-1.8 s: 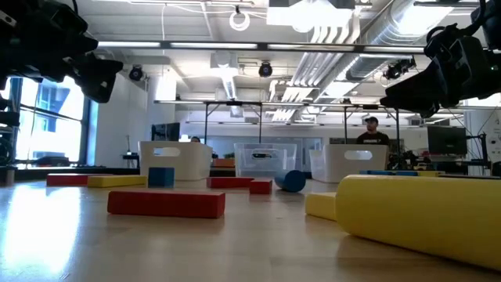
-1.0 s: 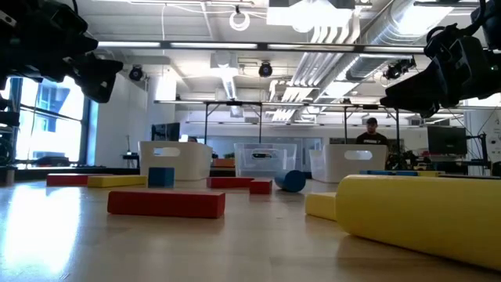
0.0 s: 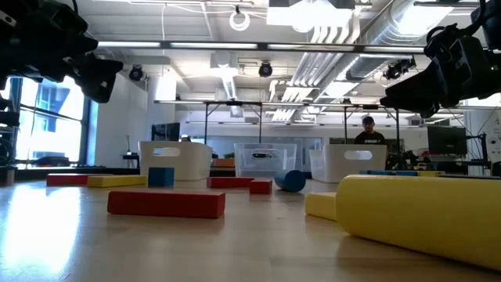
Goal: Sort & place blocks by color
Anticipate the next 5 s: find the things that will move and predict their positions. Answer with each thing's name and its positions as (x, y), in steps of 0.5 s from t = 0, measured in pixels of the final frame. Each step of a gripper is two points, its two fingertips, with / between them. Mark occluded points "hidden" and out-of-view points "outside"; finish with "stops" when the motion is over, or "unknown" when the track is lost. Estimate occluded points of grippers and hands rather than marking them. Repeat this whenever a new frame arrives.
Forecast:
robot's left gripper: (120, 64)/(97, 45) (120, 64)/(97, 45) (120, 64)/(97, 45) (120, 64)/(97, 45) (120, 64)/(97, 45) (120, 65)/(97, 45) (122, 66)/(101, 46) (128, 71)/(111, 52) (135, 77)/(124, 63) (141, 76)/(136, 63) (147, 51)/(146, 41)

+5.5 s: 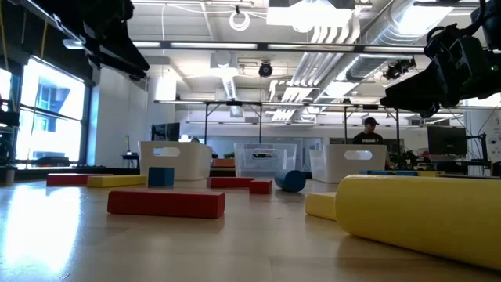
flat red block: (75, 179) (75, 179) (75, 179) (75, 179) (75, 179) (75, 179) (83, 174) (121, 146) (186, 106) (189, 102) (183, 118)
robot's left gripper: (145, 77)/(148, 71) (118, 117)/(123, 114) (106, 144)/(110, 144) (95, 161)/(97, 164) (84, 174)/(85, 179) (81, 180)/(82, 184) (82, 179)/(82, 181) (123, 147)/(125, 146) (187, 107)/(191, 106) (187, 102)/(192, 102) (182, 121)/(188, 121)

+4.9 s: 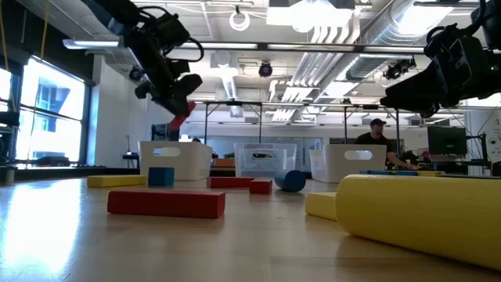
flat red block: (182, 115) (183, 130) hidden hidden hidden hidden hidden hidden hidden hidden hidden
robot's left gripper: (181, 116)/(187, 116) (181, 130)/(188, 130) (180, 130)/(189, 131) (186, 118)/(194, 117) (175, 103)/(183, 99) (170, 99)/(175, 94) (173, 95)/(176, 88) stops
robot's right gripper: (385, 95)/(381, 103) (385, 95)/(381, 103) (385, 95)/(381, 103) (385, 95)/(380, 103) (381, 68)/(377, 83) outside/(382, 14) (372, 12)/(370, 25) (369, 51)/(360, 58) (380, 115)/(367, 116) (394, 167)/(378, 164) (394, 190)/(377, 184)

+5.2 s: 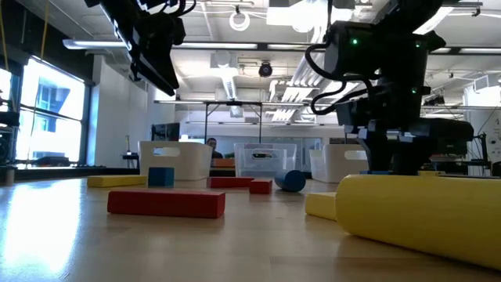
blue rectangular block: (393, 177) (391, 173) (328, 127) (314, 116) (331, 127) hidden hidden hidden hidden hidden hidden
robot's left gripper: (173, 95)/(176, 89) (173, 95)/(176, 89) (173, 95)/(176, 89) (173, 95)/(176, 89) (174, 94)/(178, 88) (173, 91)/(177, 83) (158, 99)/(163, 90) (145, 102)/(153, 93) (125, 124)/(137, 121) (117, 150)/(129, 152) (115, 161)/(128, 165)
robot's right gripper: (396, 195)/(379, 189) (382, 185)/(375, 182) (300, 121)/(298, 119) (297, 113)/(299, 109) (319, 129)/(323, 128) (328, 147)/(332, 147) (332, 157)/(337, 155) (332, 153)/(338, 151) (330, 133)/(337, 131) (328, 125)/(334, 123) (327, 124)/(333, 123)

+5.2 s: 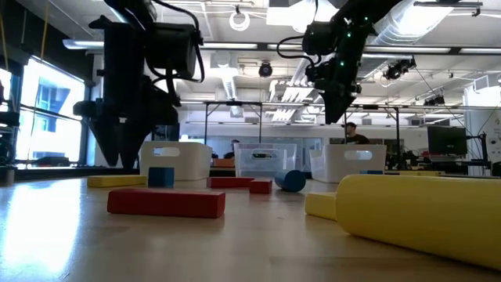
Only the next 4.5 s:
flat yellow block: (117, 181) (114, 181) (125, 170) (147, 150) (205, 106) (223, 90) (225, 85) (229, 79) (234, 73) (236, 69)
robot's left gripper: (113, 166)/(126, 170) (104, 181)/(116, 188) (112, 181)/(115, 185) (143, 150)/(147, 151) (207, 105)/(211, 102) (220, 94)/(222, 93) (222, 86)/(223, 88) (225, 78)/(226, 81) (233, 66)/(235, 68) (233, 66)/(236, 67)
robot's right gripper: (328, 124)/(333, 123) (328, 125)/(333, 123) (328, 125)/(333, 123) (320, 119)/(324, 120) (307, 107)/(313, 110) (252, 65)/(262, 78) (242, 55)/(251, 69) (239, 49)/(248, 63) (237, 56)/(247, 68) (241, 68)/(242, 70)

